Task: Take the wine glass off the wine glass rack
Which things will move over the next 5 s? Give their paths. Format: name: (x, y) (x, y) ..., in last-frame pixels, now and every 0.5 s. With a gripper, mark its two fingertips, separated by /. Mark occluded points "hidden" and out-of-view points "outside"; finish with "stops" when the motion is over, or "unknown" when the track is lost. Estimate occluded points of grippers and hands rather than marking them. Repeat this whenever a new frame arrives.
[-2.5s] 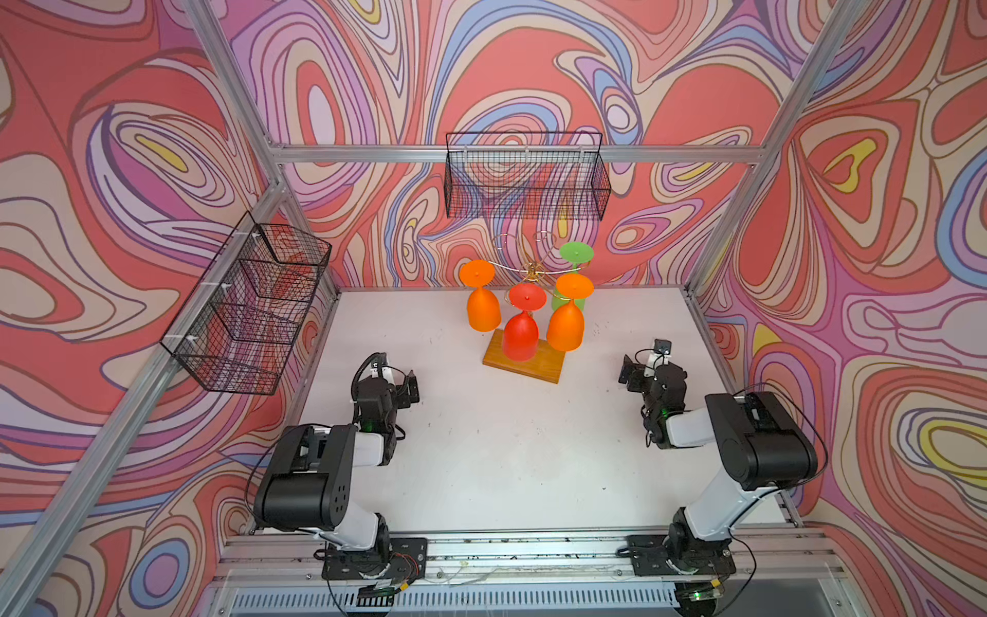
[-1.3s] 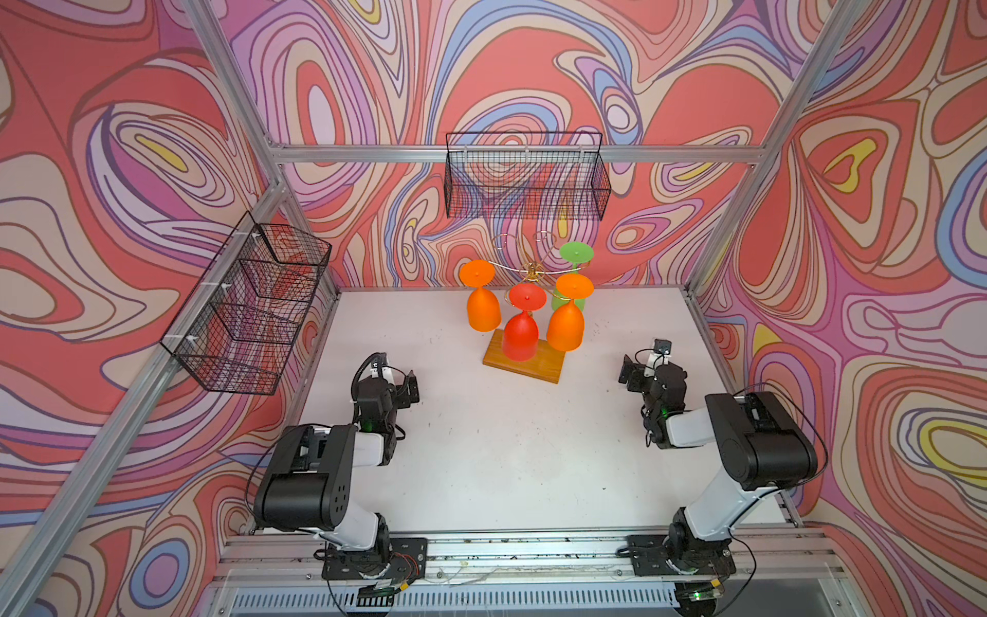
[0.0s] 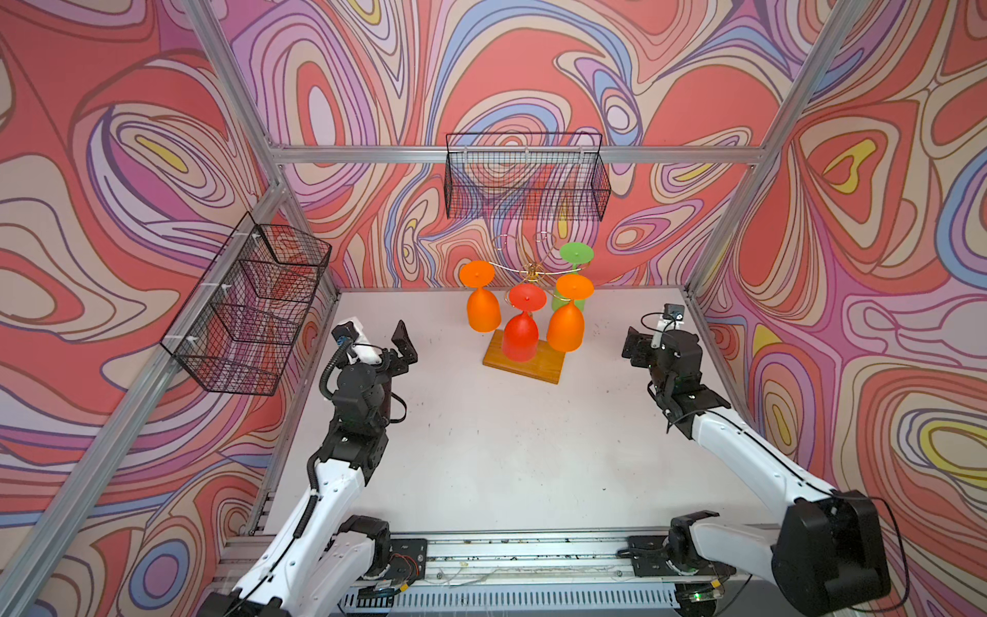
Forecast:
robot's left gripper: (360, 336)/(400, 323) (377, 341)/(414, 331) stops
robot's right gripper: (629, 329)/(667, 334) (644, 290)/(678, 301) (627, 274)/(642, 289) (620, 276)/(622, 293) (615, 275)/(613, 289) (594, 285)/(594, 295) (589, 284)/(588, 293) (588, 280)/(588, 286) stops

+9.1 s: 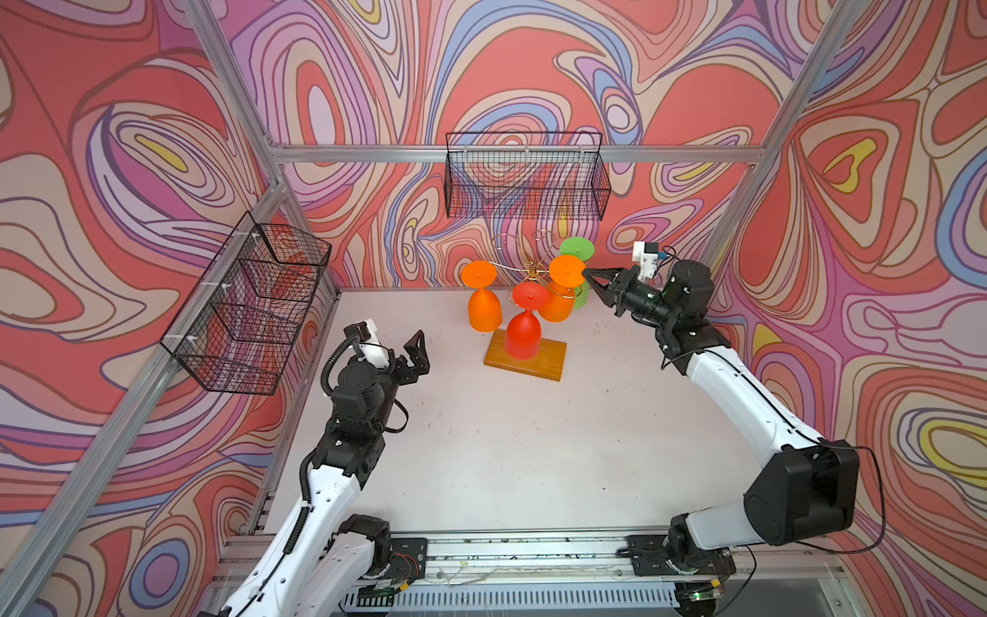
orange wine glass: (560, 292) (568, 290) (575, 289) (586, 291) (600, 293) (608, 280) (609, 255) (596, 234) (567, 227) (554, 229) (542, 231)
robot's left gripper: (380, 342)/(419, 333) (380, 342)/(419, 333) (380, 342)/(419, 333) (380, 342)/(419, 333) (384, 342)/(423, 334) (393, 335)/(433, 332) (420, 323)/(454, 333) (452, 318)/(474, 334) (477, 292)/(487, 312) (493, 270)/(498, 292) (497, 259)/(502, 281)
robot's right gripper: (584, 271)/(584, 271) (589, 267)/(589, 267) (595, 268)/(595, 268) (608, 270)/(608, 270) (619, 276)/(619, 276) (633, 264)/(633, 264) (642, 243)/(642, 243) (637, 224)/(637, 224) (610, 218)/(610, 218) (605, 216)/(605, 216) (600, 222)/(600, 222)

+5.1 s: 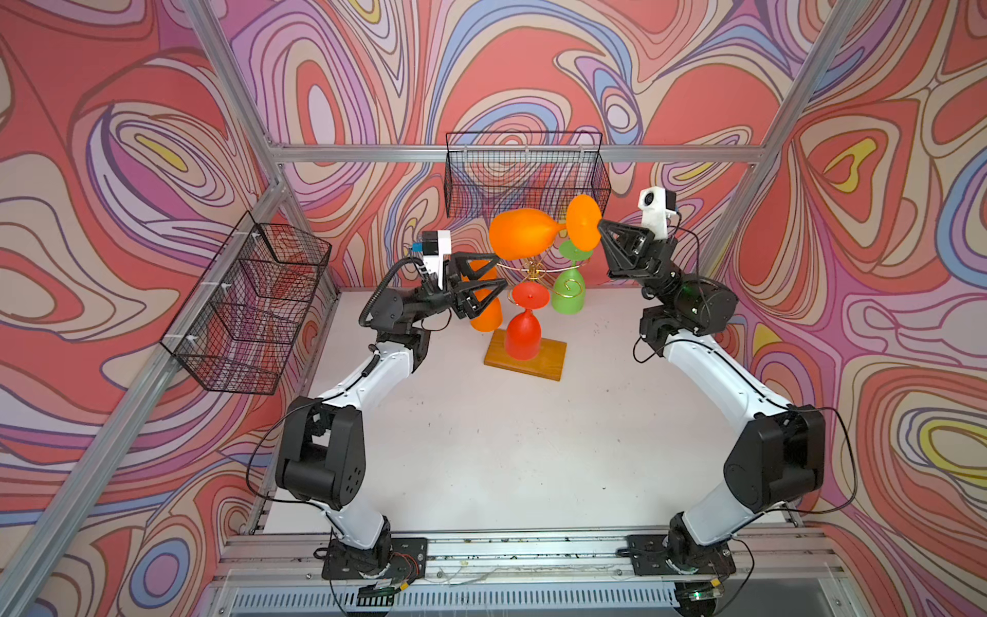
orange wine glass: (540, 231) (538, 237) (536, 241) (530, 243) (523, 246) (512, 244) (498, 240) (485, 248) (505, 309) (526, 362) (532, 389)
robot's left gripper: (500, 259)/(505, 282) (501, 257)/(508, 283) (500, 256)/(506, 278) (502, 262)/(504, 271) (504, 277)/(504, 278) (499, 280)/(500, 282) (485, 276)/(486, 278) (462, 269)/(463, 270) (487, 335)/(488, 336) (501, 386)/(502, 387) (522, 410)/(522, 411)
robot's right gripper: (599, 223)/(599, 223) (597, 229)/(597, 229) (595, 232)/(595, 232) (591, 232)/(591, 232) (591, 228)/(590, 229) (596, 231)/(578, 238) (590, 240)/(581, 247) (602, 259)/(608, 264) (614, 283)/(627, 289) (620, 296)/(635, 302) (626, 299)/(642, 305)

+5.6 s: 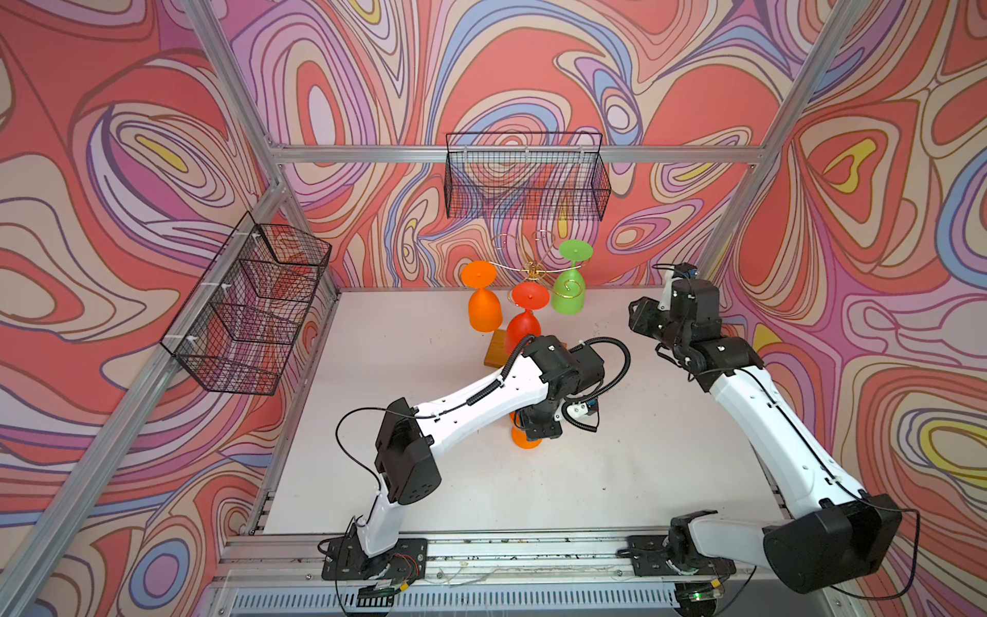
robot's left gripper: (530, 429)/(530, 430) (530, 433)/(530, 434) (526, 422)/(529, 440) (526, 392)/(536, 436) (515, 357)/(534, 410) (473, 335)/(507, 375) (441, 326)/(482, 352) stops
robot's right gripper: (631, 305)/(647, 311) (631, 305)/(647, 311) (630, 308)/(647, 313) (630, 309)/(646, 315) (629, 308)/(645, 314) (616, 292)/(627, 298) (614, 263)/(618, 272) (613, 231)/(614, 240) (603, 240)/(604, 248) (593, 240)/(594, 247) (590, 243)/(592, 250)

